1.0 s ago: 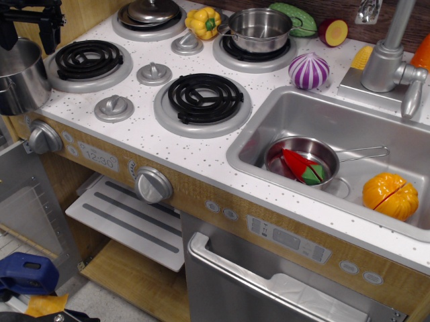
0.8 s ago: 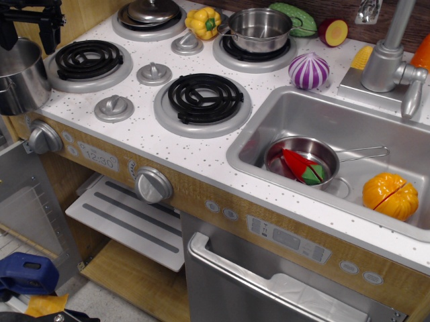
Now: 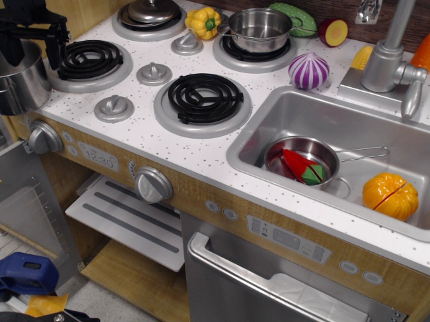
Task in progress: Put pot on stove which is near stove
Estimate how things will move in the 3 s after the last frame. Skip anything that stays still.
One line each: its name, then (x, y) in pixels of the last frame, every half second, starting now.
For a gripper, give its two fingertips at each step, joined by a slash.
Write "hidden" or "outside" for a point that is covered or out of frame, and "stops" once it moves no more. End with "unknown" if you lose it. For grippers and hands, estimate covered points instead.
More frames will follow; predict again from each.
tall steel pot: (16, 76) (16, 77) (17, 78) (17, 81) (17, 82) (20, 65) (26, 47)
black robot gripper: (15, 66)/(55, 70) (20, 75)/(53, 80) (26, 76)/(46, 82) (35, 78)/(44, 82) (35, 76)/(42, 81) (38, 60)/(45, 64) (44, 43)/(51, 48)

